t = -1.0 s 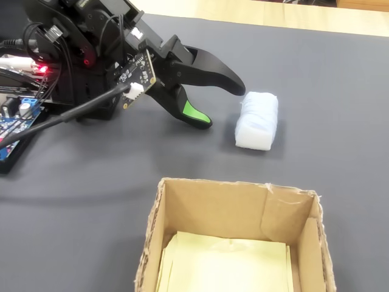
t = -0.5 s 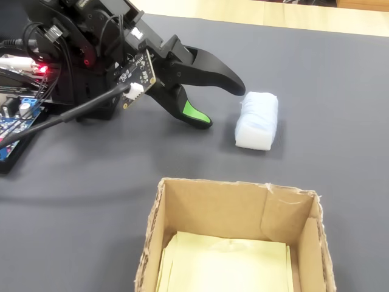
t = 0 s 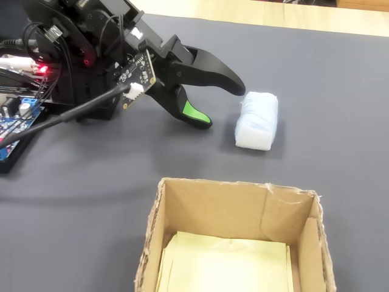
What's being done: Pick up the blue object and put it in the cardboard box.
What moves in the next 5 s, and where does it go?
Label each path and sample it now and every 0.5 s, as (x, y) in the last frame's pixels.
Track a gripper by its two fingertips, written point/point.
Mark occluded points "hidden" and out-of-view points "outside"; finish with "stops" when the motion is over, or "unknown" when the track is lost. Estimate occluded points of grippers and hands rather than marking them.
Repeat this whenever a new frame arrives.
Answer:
light blue foam block: (257, 120) (257, 120) (257, 120) (257, 120) (257, 120) (260, 121) (251, 102) (252, 89) (258, 81) (241, 159) (252, 266)
gripper: (232, 102)/(208, 120) (235, 100)/(210, 119) (249, 91)/(224, 110) (266, 86)/(233, 97) (274, 117)/(240, 121) (277, 118)/(252, 123) (270, 94)/(248, 108) (273, 79)/(254, 99) (271, 82)/(258, 106) (239, 183)/(230, 190) (241, 182)/(230, 190)

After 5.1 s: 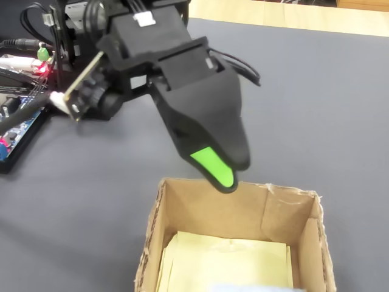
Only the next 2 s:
gripper: (249, 174)/(237, 184) (309, 76)/(282, 104) (288, 53)/(264, 82) (247, 87)/(224, 106) (236, 97)/(212, 114)

